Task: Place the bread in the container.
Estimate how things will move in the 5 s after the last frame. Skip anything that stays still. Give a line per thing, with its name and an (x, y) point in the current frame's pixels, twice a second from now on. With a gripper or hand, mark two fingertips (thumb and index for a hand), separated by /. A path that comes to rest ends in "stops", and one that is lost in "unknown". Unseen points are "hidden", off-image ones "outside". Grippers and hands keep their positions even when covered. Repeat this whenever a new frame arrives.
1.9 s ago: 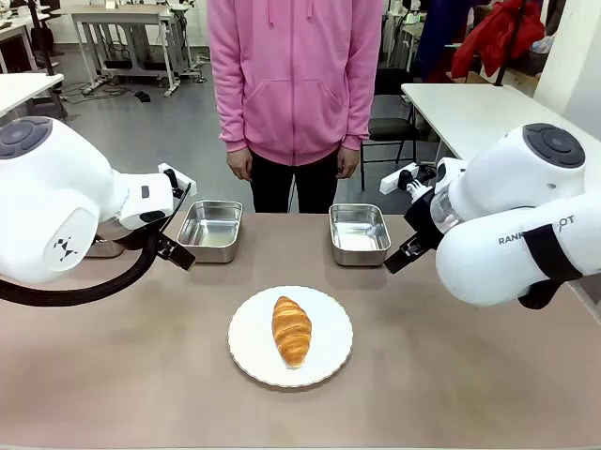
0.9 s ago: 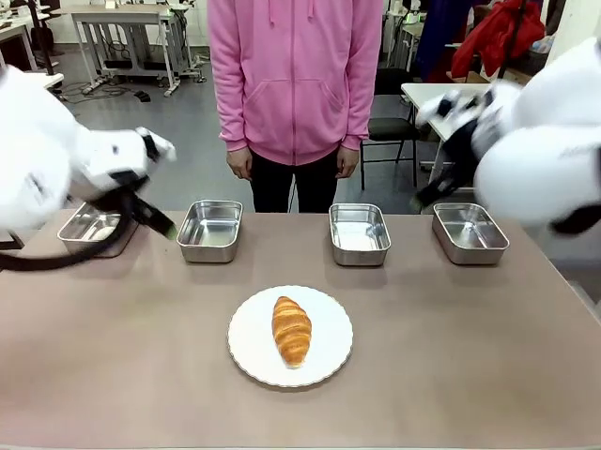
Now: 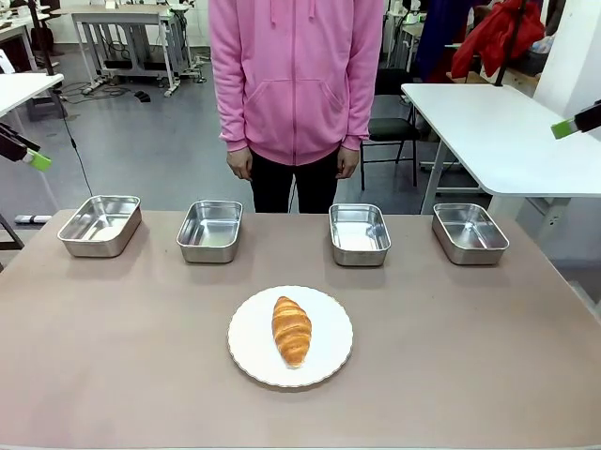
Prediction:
robot's left gripper: (44, 165)/(36, 150) (44, 160)/(34, 144) outside outside outside stops
robot's right gripper: (583, 121)/(552, 134) (586, 115)/(555, 129) outside/(586, 118) outside/(583, 113) outside/(581, 115) stops

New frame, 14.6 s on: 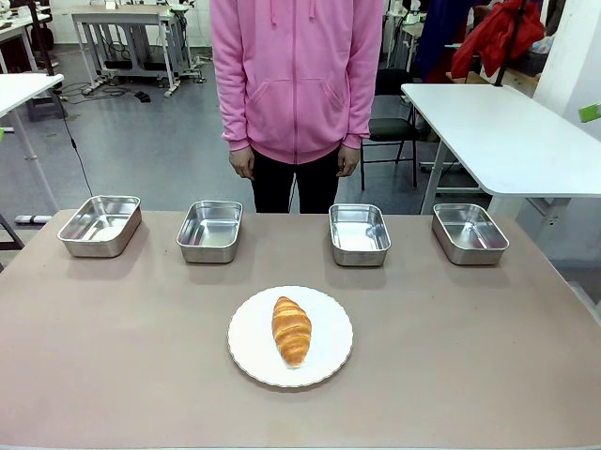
hand on the left: (252, 175)/(252, 180) (252, 175)/(252, 180) (240, 180)/(237, 187) (229, 184)/(222, 194) (227, 190)/(220, 200) stops
hand on the right: (340, 172)/(338, 176) (340, 171)/(337, 174) (341, 171)/(339, 175) (342, 171)/(341, 176) (352, 169)/(350, 174) (374, 169)/(372, 173) (383, 174)/(379, 178) (378, 176)/(375, 180) (354, 173)/(352, 178) (341, 171)/(339, 175) (340, 171)/(338, 174)
robot's left gripper: outside outside outside outside outside outside outside outside (60, 104)/(37, 101) (187, 137)/(145, 130) (284, 211)/(236, 214)

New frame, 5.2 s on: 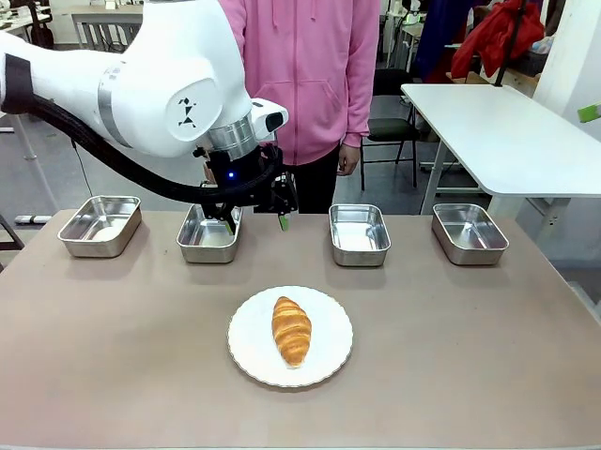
croissant: (292, 332) (292, 332) (292, 332) (292, 332) (292, 332) (292, 332) (292, 332) (293, 331) (287, 318) (254, 254) (212, 218)
robot's left gripper: (284, 227)/(236, 230) (287, 221)/(238, 224) (300, 273)/(249, 278) (313, 299)/(264, 307) (319, 317)/(270, 322) (315, 326)/(268, 328) (311, 329)/(274, 330) (309, 330)/(278, 331) (305, 330)/(285, 331) (272, 258)/(252, 259) (219, 212)/(202, 212)

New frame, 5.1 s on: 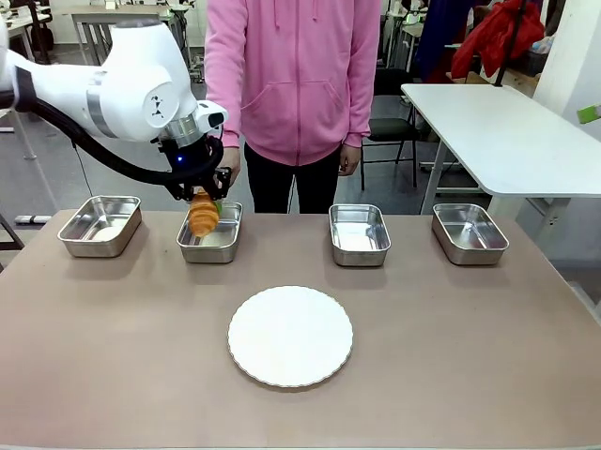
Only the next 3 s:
croissant: (203, 213) (211, 217) (209, 220) (212, 232) stops
hand on the left: (229, 189)/(221, 202) (229, 189)/(221, 202) (229, 189)/(221, 202) (229, 189)/(221, 202) (229, 187)/(221, 199) (236, 180)/(231, 189) (245, 173)/(244, 181)
robot's left gripper: (218, 212)/(201, 212) (229, 217)/(204, 216) (228, 216)/(198, 214) (232, 215)/(196, 213) (232, 215)/(197, 213) (226, 208)/(187, 206) (203, 236)/(157, 231)

